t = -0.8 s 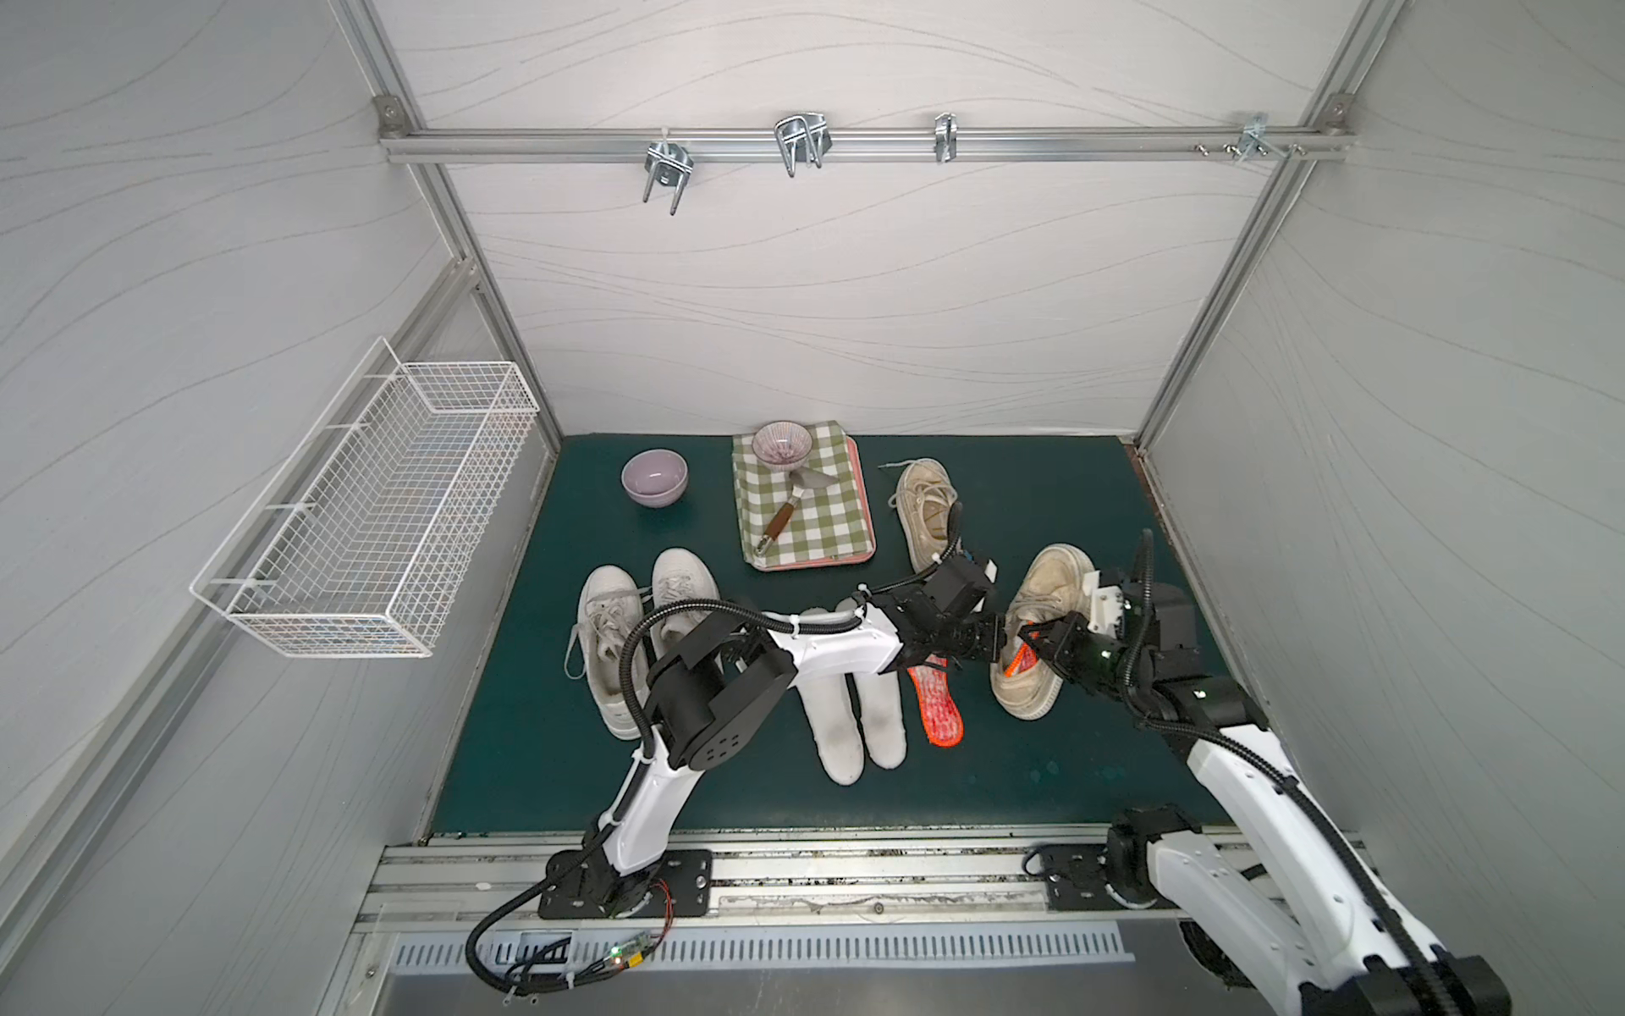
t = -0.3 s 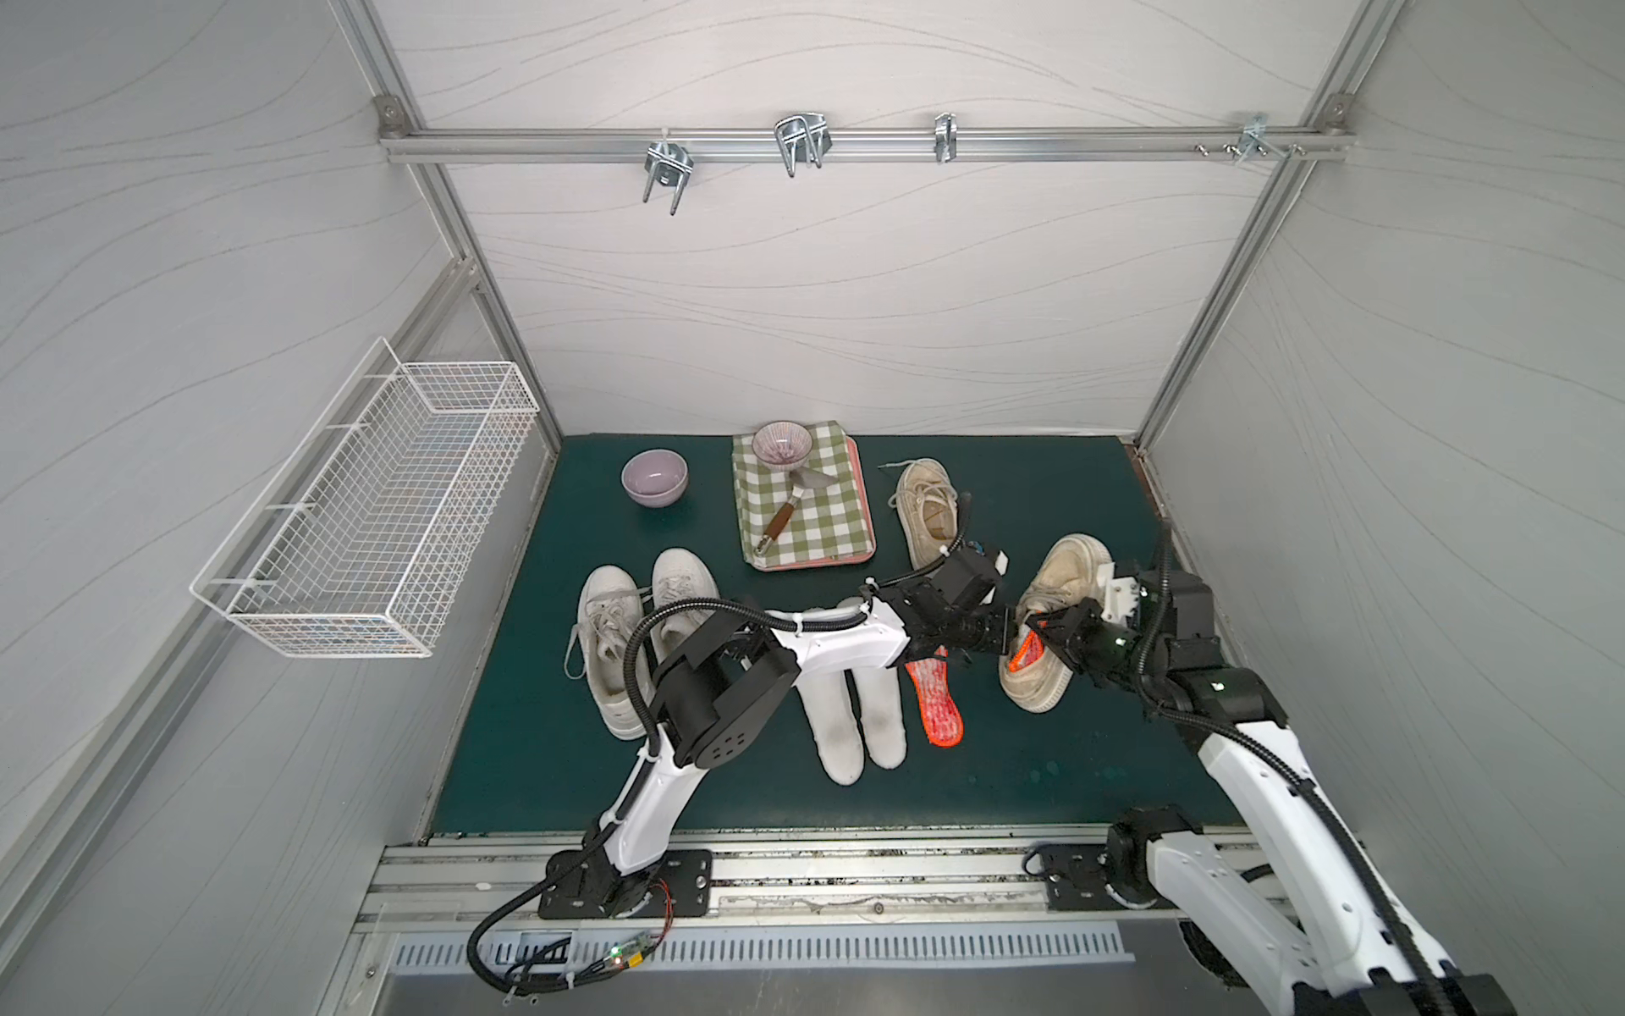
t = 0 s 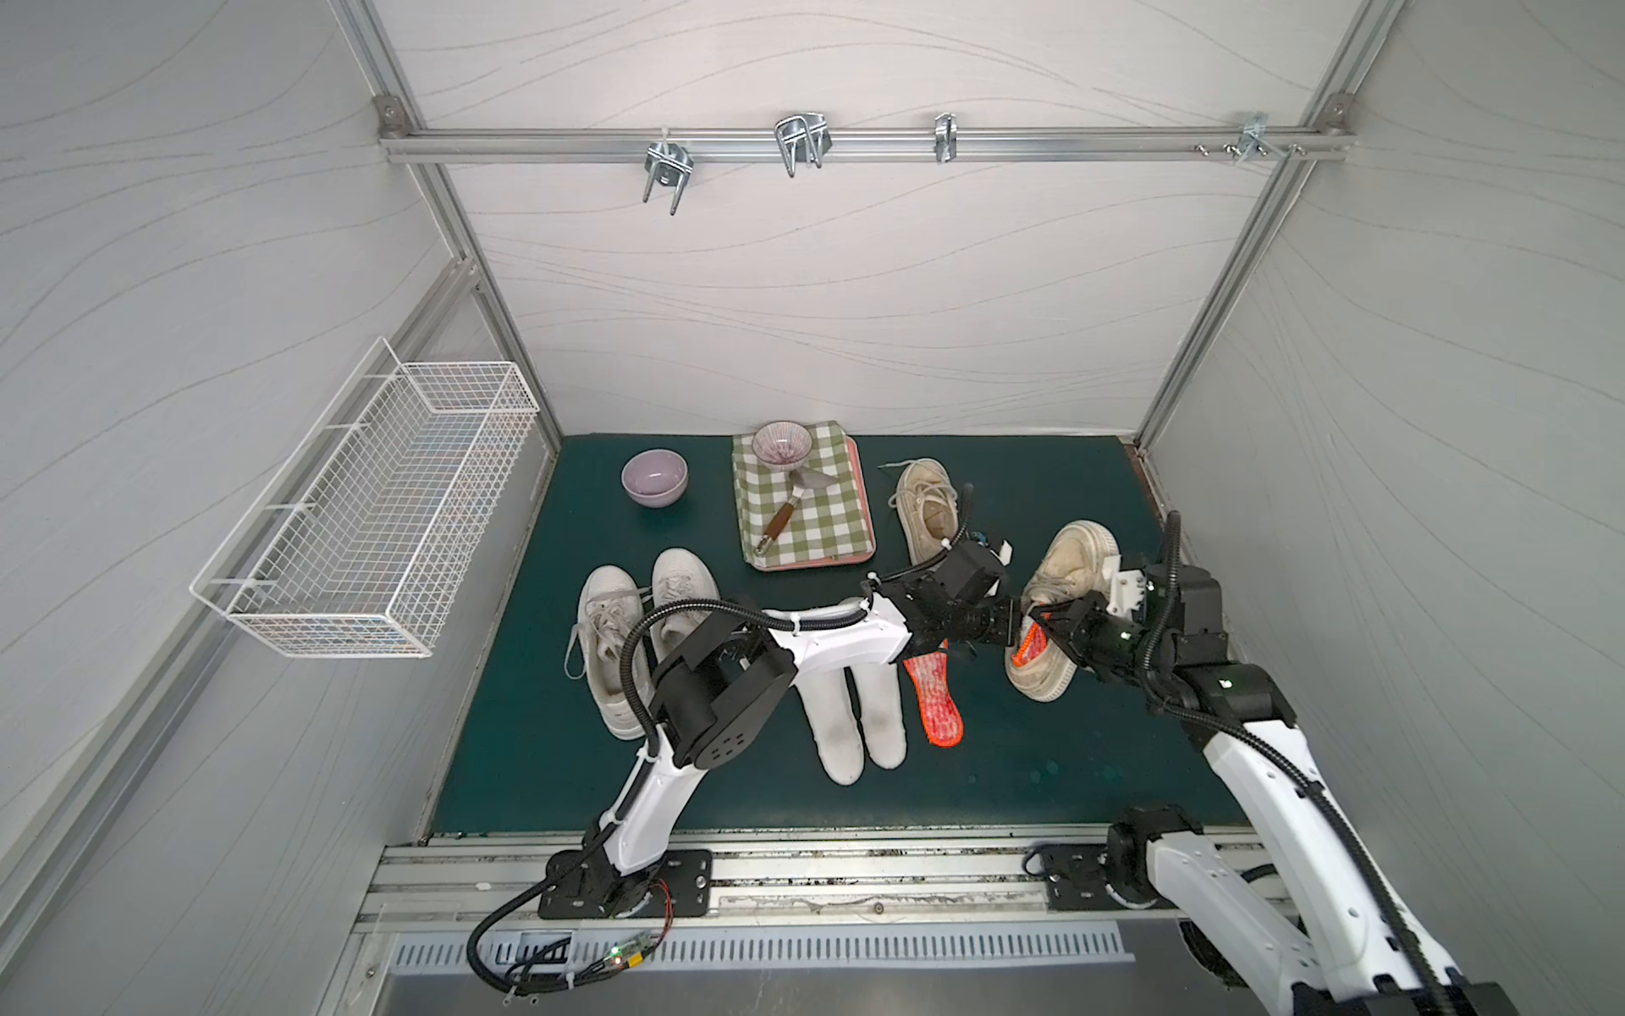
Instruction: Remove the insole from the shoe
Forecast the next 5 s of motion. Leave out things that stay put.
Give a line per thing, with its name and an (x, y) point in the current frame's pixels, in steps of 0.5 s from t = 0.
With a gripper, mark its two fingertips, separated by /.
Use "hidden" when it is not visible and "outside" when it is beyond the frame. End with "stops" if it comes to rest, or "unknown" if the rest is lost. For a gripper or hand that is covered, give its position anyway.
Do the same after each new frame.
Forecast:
beige lace-up shoe: (1061, 610) (1032, 633) (1040, 610) (1032, 619) (1011, 614) (998, 575) (1012, 532) (1000, 526) stops
orange insole: (1051, 617) (1029, 639) (1036, 618) (1030, 633) (1011, 641) (1026, 644) (1056, 638) (1055, 661) (1029, 668) (999, 664) (969, 661)
robot's left gripper: (1014, 618)/(1017, 619) (990, 647)/(992, 648) (995, 621)/(997, 621) (989, 625)/(992, 626) (972, 622)/(975, 622) (974, 583)/(976, 582) (1002, 537)/(1004, 537) (982, 536)/(984, 536) (979, 509)/(1005, 511) (878, 491)/(917, 491) (802, 554)/(845, 554)
robot's right gripper: (1030, 612)/(1032, 616) (1022, 623)/(1025, 627) (1022, 612)/(1024, 616) (1008, 632)/(1012, 635) (988, 649)/(993, 650) (1002, 665)/(1007, 666) (1046, 646)/(1051, 647) (1036, 684)/(1041, 686) (1010, 691)/(1015, 692) (980, 671)/(985, 672) (958, 668)/(986, 668)

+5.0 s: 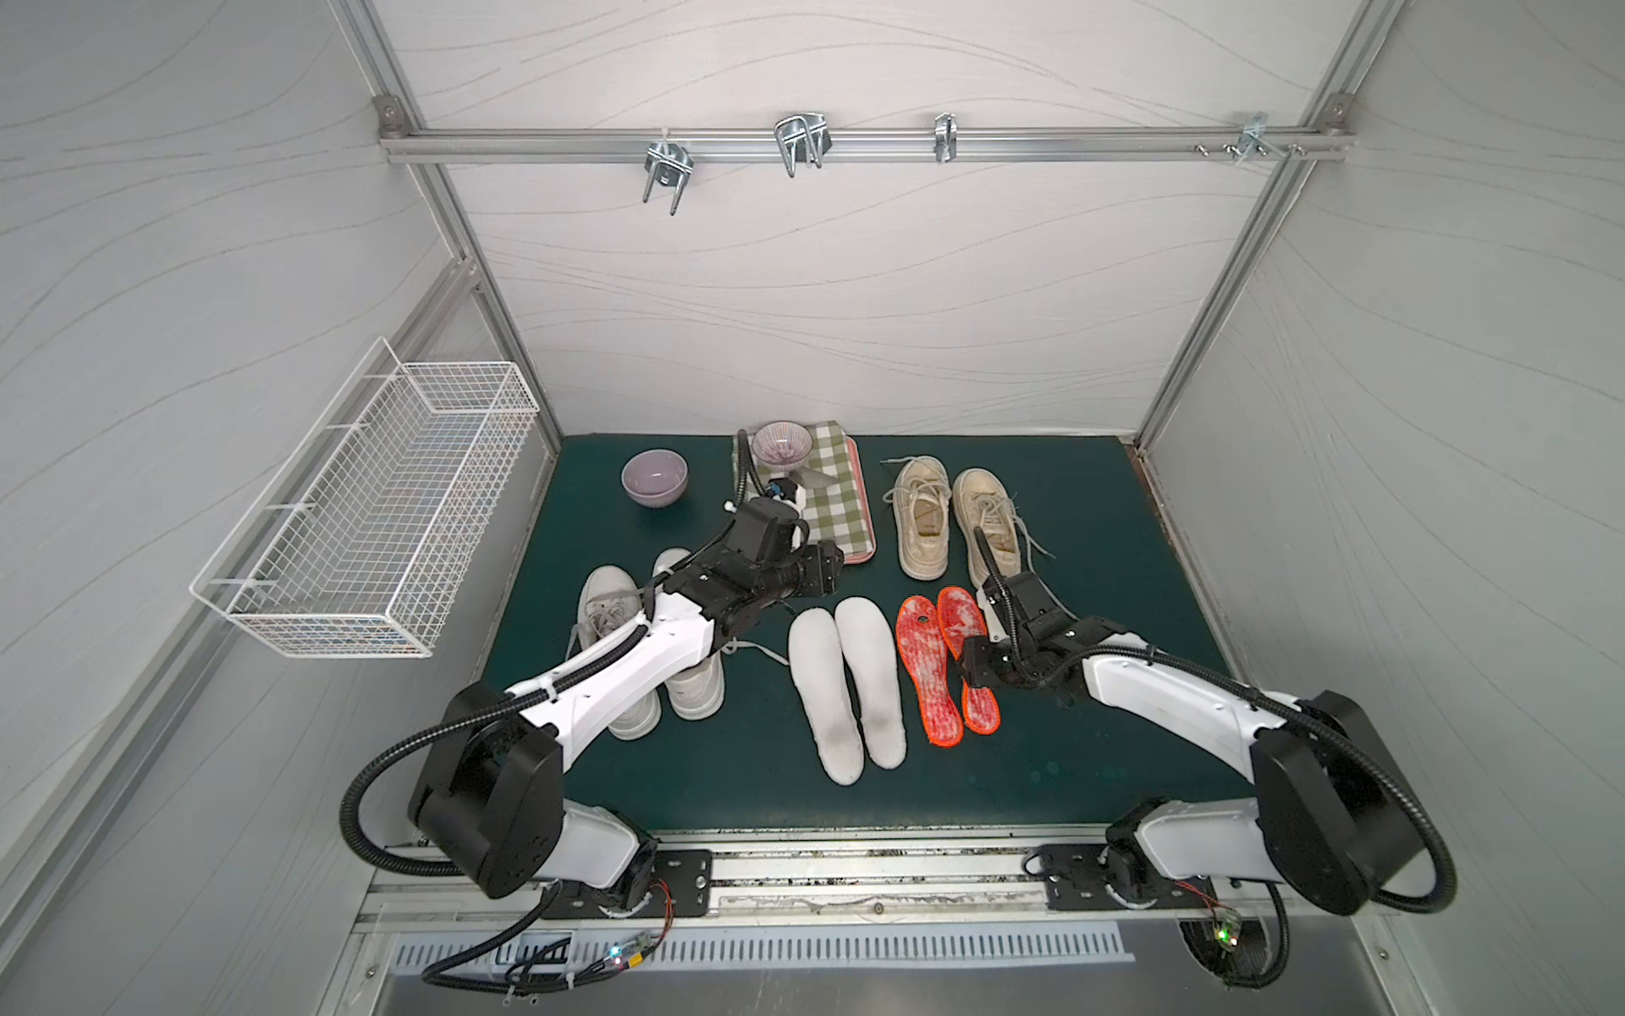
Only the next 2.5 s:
robot's left gripper: (799, 555)/(841, 555) (767, 548)/(814, 549) (637, 553)/(700, 545) (605, 575)/(668, 562) stops
robot's right gripper: (958, 667)/(988, 667) (969, 624)/(1023, 624) (1079, 489)/(1143, 516) (1050, 575)/(1114, 586) (1033, 583)/(1093, 587) (1034, 571)/(1093, 575)

